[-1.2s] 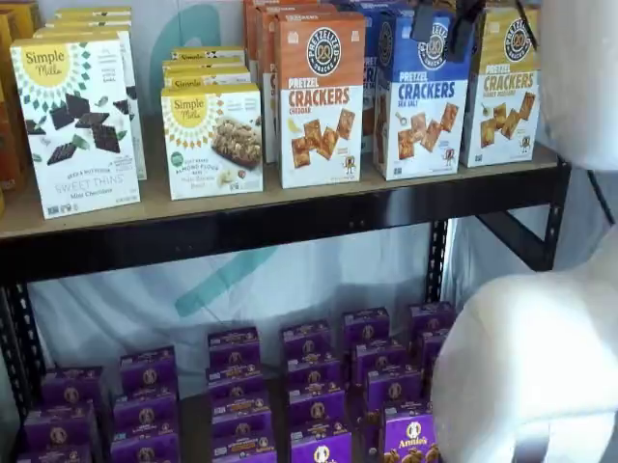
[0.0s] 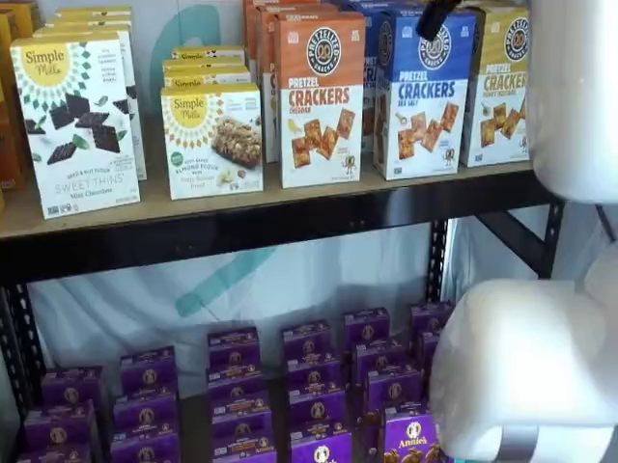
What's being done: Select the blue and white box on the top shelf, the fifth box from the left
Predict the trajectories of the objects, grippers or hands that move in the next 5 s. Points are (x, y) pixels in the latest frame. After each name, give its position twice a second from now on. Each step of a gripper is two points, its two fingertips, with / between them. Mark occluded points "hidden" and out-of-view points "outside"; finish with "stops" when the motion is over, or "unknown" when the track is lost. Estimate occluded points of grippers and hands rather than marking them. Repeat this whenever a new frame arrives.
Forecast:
robot gripper: (427, 38)/(419, 24) (422, 31)/(412, 15) (419, 28)/(406, 8) (419, 36)/(402, 14) (423, 44)/(403, 22) (429, 47)/(406, 25) stops

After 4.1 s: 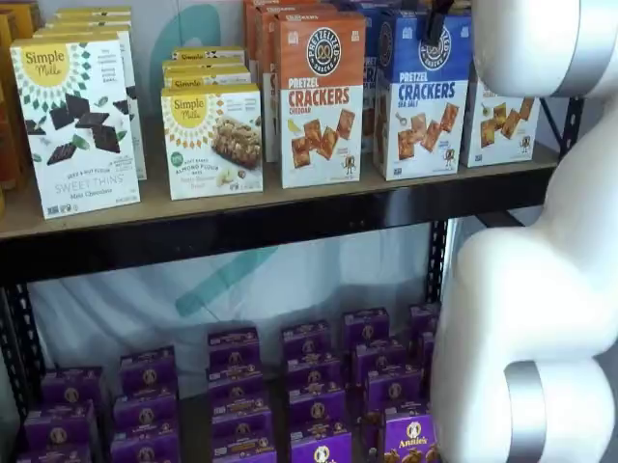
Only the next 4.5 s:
blue and white pretzel cracker box: (422, 94) (422, 94) (423, 94) (423, 95) (423, 95) (424, 93) (427, 93) (438, 100) (453, 117) (469, 137)
robot gripper: (430, 44)/(407, 24) (430, 47)/(407, 27) (430, 50)/(407, 29) (429, 53)/(407, 32) (426, 54)/(407, 33) (427, 52)/(407, 31) (431, 52)/(411, 31) (443, 56)/(422, 34) (460, 72)/(437, 48) (478, 91)/(453, 64)

